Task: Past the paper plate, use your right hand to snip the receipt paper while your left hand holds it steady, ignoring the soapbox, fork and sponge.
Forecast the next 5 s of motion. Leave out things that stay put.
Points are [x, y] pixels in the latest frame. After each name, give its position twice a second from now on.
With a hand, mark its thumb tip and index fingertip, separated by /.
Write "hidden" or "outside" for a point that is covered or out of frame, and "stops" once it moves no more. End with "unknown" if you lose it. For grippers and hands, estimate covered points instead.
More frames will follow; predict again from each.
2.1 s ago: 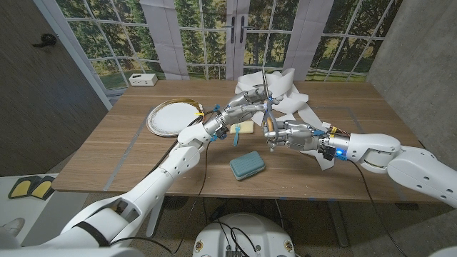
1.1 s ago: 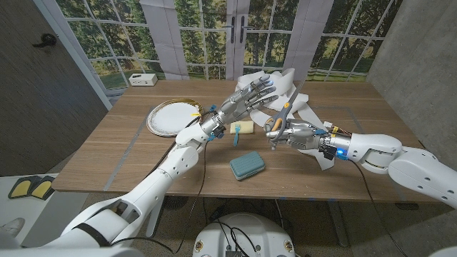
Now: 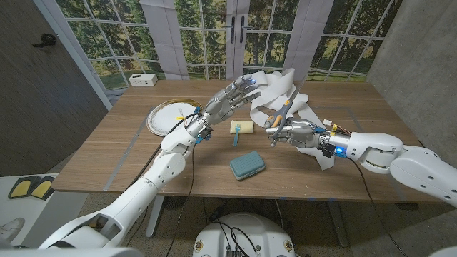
grey and orange scissors: [285, 110] [285, 109] [284, 105] [284, 102] [283, 99] [281, 97] [281, 96] [284, 94] [286, 93] [289, 92] [290, 91]
left robot hand: [261, 94]/[256, 82] [258, 94]/[253, 82] [258, 94]/[252, 82] [258, 94]/[252, 83] [257, 94]/[251, 84] [256, 94]/[251, 84] [256, 95]/[250, 84] [255, 95]/[249, 84] stops
right robot hand: [273, 119]/[266, 130] [273, 119]/[267, 130] [273, 117]/[267, 126] [271, 114]/[266, 122] [271, 111]/[265, 118] [272, 108]/[266, 115] [275, 103]/[266, 112] [279, 98]/[266, 108] [281, 94]/[266, 104] [284, 90]/[266, 100] [283, 88]/[265, 98]

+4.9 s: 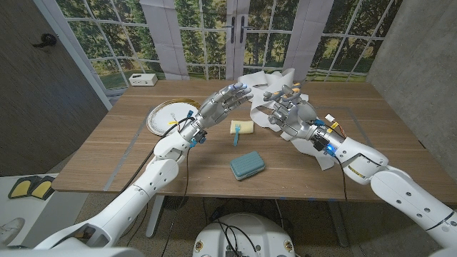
grey and orange scissors: [290, 91] [288, 91] [283, 89] [279, 88] [278, 87] [280, 87] [283, 86] [286, 85] stops
left robot hand: [253, 96]/[247, 86] [253, 96]/[250, 87] [260, 96]/[256, 89] [263, 95]/[259, 89] [264, 95]/[261, 89] [264, 94]/[260, 89] [262, 94]/[259, 89] [260, 96]/[259, 89] [257, 97]/[259, 89] stops
right robot hand: [284, 88]/[266, 98] [280, 89]/[261, 98] [276, 89]/[257, 99] [272, 88]/[258, 102] [270, 87]/[258, 104] [273, 86]/[258, 104] [275, 86]/[258, 104] [276, 88]/[257, 102] [277, 90]/[257, 100] [276, 93]/[256, 102] [273, 96]/[255, 104]

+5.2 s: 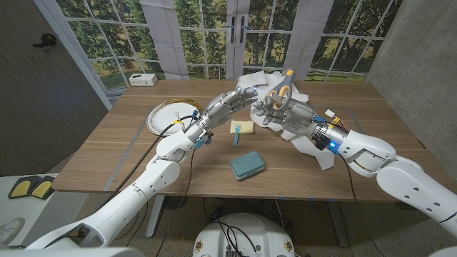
grey and orange scissors: [286, 82] [281, 80] [279, 80] [278, 82] [277, 83] [277, 85] [277, 86] [277, 87] [276, 87] [272, 86] [273, 85]
left robot hand: [256, 99]/[257, 90] [255, 99]/[255, 90] [255, 100]/[255, 91] [254, 101]/[254, 93] [253, 102]/[253, 95] [253, 103]/[253, 96] [253, 104]/[252, 97] stops
right robot hand: [272, 96]/[255, 105] [271, 99]/[253, 104] [272, 100]/[254, 106] [271, 101]/[255, 108] [270, 101]/[256, 110] [270, 102]/[256, 110] [271, 103]/[257, 110] [271, 104]/[257, 110] [271, 104]/[261, 110] stops

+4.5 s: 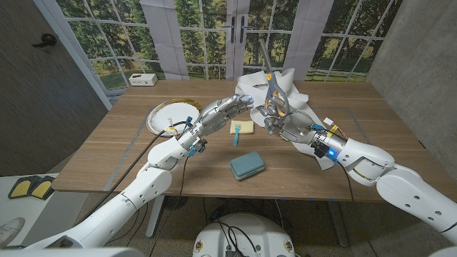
grey and orange scissors: [272, 86] [273, 85] [277, 85] [282, 85] [288, 87] [294, 91] [298, 93] [300, 94] stops
left robot hand: [252, 106]/[252, 99] [251, 106]/[250, 99] [247, 105]/[247, 98] [243, 104]/[242, 97] [234, 100]/[235, 91] [227, 95]/[230, 87] [229, 95]/[229, 88] [228, 95]/[226, 89] [230, 96]/[224, 89] [237, 98]/[229, 88] [241, 103]/[232, 91]
right robot hand: [271, 102]/[261, 111] [277, 101]/[262, 112] [283, 99]/[264, 113] [290, 97]/[268, 113] [297, 98]/[273, 116] [304, 101]/[278, 119] [308, 103]/[282, 121] [309, 104]/[283, 122] stops

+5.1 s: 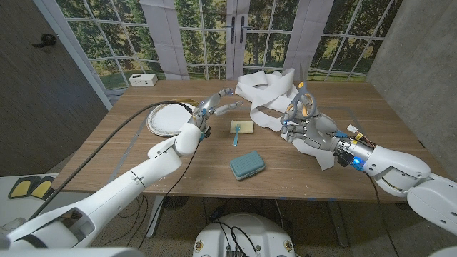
grey and orange scissors: [301, 96] [299, 97] [296, 98] [293, 100] [292, 101] stops
left robot hand: [242, 104]/[232, 92] [243, 104]/[233, 93] [244, 105]/[234, 94] [245, 105]/[234, 94] [245, 106]/[236, 95] [246, 107]/[238, 95] [248, 107]/[240, 94] [251, 108]/[242, 94] [253, 110]/[244, 96] [256, 111]/[246, 98] [256, 111]/[248, 97]
right robot hand: [309, 108]/[283, 124] [306, 109]/[281, 126] [303, 110]/[279, 128] [300, 111]/[277, 129] [298, 113]/[276, 130] [297, 114]/[275, 131] [298, 115]/[275, 132] [298, 115]/[276, 132] [298, 116]/[275, 133] stops

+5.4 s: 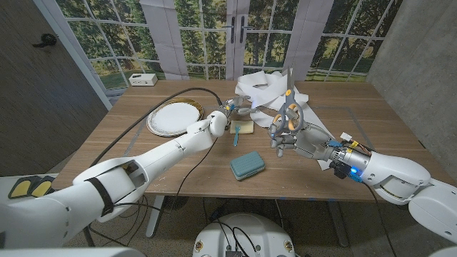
grey and orange scissors: [288, 104] [288, 103] [289, 103] [291, 102] [293, 101] [294, 100] [296, 99] [298, 98] [299, 96] stops
left robot hand: [257, 111]/[249, 97] [261, 110]/[252, 97] [264, 111]/[255, 98] [267, 111]/[258, 98] [269, 111]/[261, 97] [269, 111]/[262, 97] [269, 111]/[263, 98] [267, 110]/[264, 101] [261, 109]/[264, 105] [257, 106]/[261, 102] [253, 104]/[257, 97]
right robot hand: [295, 118]/[273, 136] [295, 118]/[273, 136] [296, 118]/[274, 135] [298, 117]/[276, 135] [300, 116]/[277, 134] [302, 115]/[279, 133] [303, 114]/[280, 132] [306, 113]/[283, 131] stops

